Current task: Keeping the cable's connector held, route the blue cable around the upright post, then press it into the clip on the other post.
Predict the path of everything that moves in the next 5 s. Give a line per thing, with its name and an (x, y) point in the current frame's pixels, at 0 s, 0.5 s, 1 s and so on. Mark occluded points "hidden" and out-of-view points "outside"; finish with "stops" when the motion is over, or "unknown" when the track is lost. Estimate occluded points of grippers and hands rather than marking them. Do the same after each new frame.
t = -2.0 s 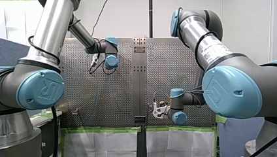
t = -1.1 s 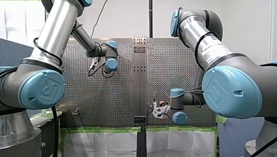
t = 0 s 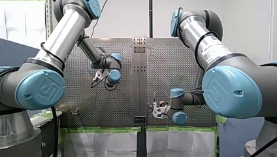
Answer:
blue cable: (108, 88) (108, 89) (108, 89) (108, 90) (108, 91) (108, 91) (108, 92) (108, 94) (109, 95) (109, 105) (112, 129)
robot's left gripper: (112, 83) (112, 88) (112, 94) (114, 102) (118, 106) (121, 109) (124, 110) (129, 115) (130, 117) (129, 121) (131, 124)

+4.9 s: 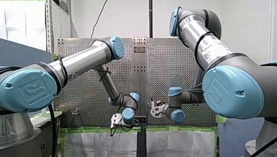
blue cable: (111, 128) (113, 131) (116, 134) stops
robot's left gripper: (130, 125) (136, 123) (136, 125) (134, 125) (130, 128) (134, 132) (140, 130) (145, 126) (146, 123) (143, 120) (142, 120)

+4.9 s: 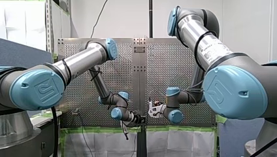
blue cable: (116, 134) (117, 134) (117, 133) (118, 133) (119, 132) (120, 131) stops
robot's left gripper: (143, 120) (140, 123) (139, 121) (139, 113) (143, 117) (142, 114) (141, 113) (143, 112) (144, 110) stops
robot's right gripper: (158, 106) (159, 106) (161, 107) (166, 112) (170, 111) (170, 113) (170, 112) (171, 111) (172, 109) stops

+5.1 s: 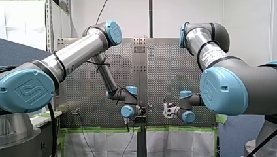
robot's left gripper: (145, 110) (145, 110) (145, 107) (142, 106) (140, 107) (138, 111) (141, 112) (148, 111) (148, 107) stops

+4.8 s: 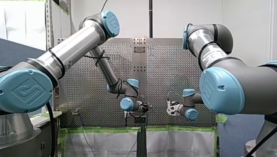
robot's left gripper: (148, 108) (148, 108) (147, 109) (142, 103) (137, 100) (131, 98) (125, 95) (119, 92) (120, 87) stops

